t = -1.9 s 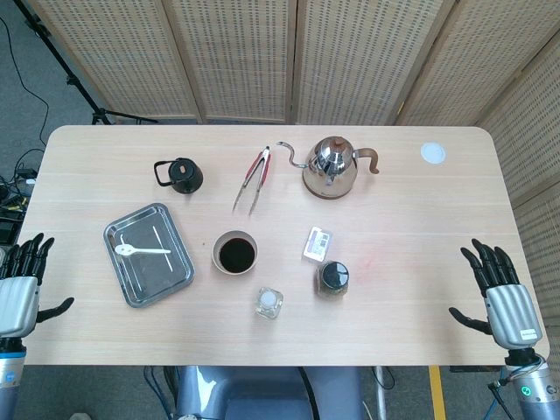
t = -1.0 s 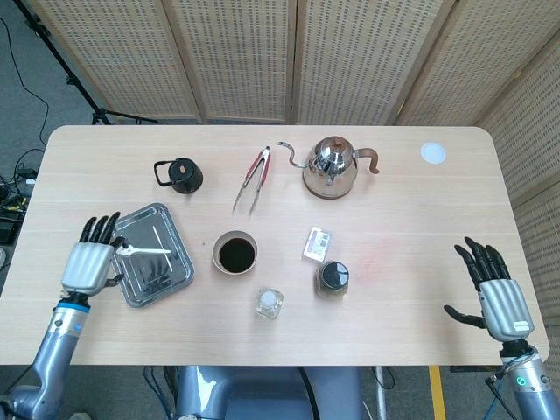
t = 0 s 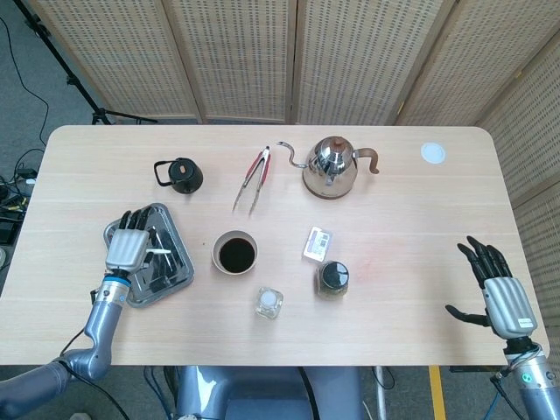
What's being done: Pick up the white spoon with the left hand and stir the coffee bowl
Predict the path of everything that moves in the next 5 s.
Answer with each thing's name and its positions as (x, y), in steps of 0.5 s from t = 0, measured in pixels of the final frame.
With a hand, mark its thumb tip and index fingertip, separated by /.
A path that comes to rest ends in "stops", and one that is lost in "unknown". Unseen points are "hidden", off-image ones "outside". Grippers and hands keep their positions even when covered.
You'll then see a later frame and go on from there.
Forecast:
white plastic spoon: (142, 250) (142, 250) (142, 250) (142, 250) (141, 249) (142, 243) (142, 239) (155, 242) (188, 251) (230, 252) (240, 251)
left robot hand: (151, 255)/(154, 233) (157, 253)/(159, 238) (163, 253)/(164, 240) (165, 252)/(168, 242) (167, 252)/(169, 246) (164, 252)/(167, 245) (166, 250)/(168, 244) (176, 247)/(177, 241) (205, 255)/(206, 249) (238, 257)/(239, 250) (247, 254)/(248, 248)

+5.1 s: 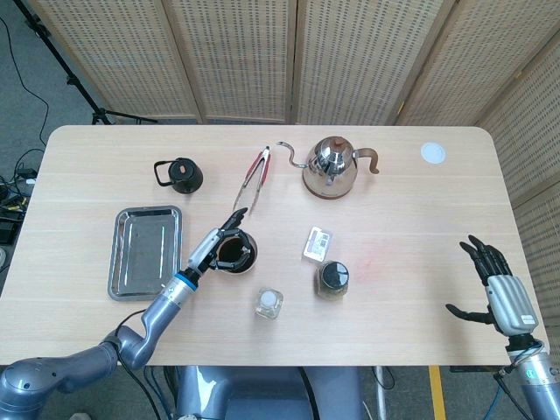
white plastic spoon: (241, 250) (242, 248) (248, 250) (250, 255) (242, 252) (244, 250) (253, 254) (247, 256) (242, 250) (252, 255) (249, 258)
left robot hand: (248, 253)/(248, 248) (250, 250)/(250, 245) (258, 254)/(258, 248) (259, 260)/(260, 254) (247, 257)/(247, 251) (251, 253)/(251, 247) (264, 259)/(265, 254) (254, 259)/(255, 254) (249, 250)/(249, 245) (262, 257)/(263, 252) (256, 263)/(257, 257)

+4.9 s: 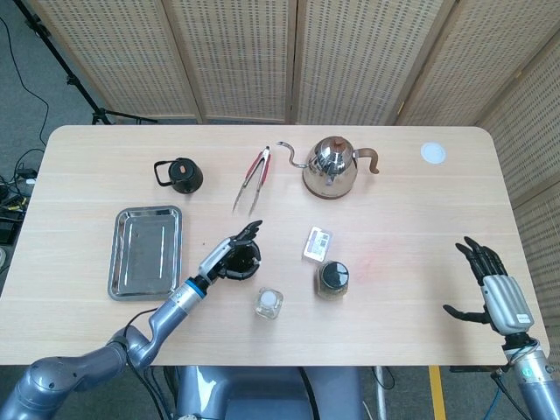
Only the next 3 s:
white plastic spoon: (250, 260) (243, 251) (257, 256) (249, 259) (243, 253) (249, 259) (251, 261)
left robot hand: (258, 265)/(259, 259) (249, 253)/(249, 248) (268, 260)/(269, 255) (258, 264)/(258, 258) (251, 254)/(251, 248) (252, 258)/(260, 235) (235, 260)/(240, 216)

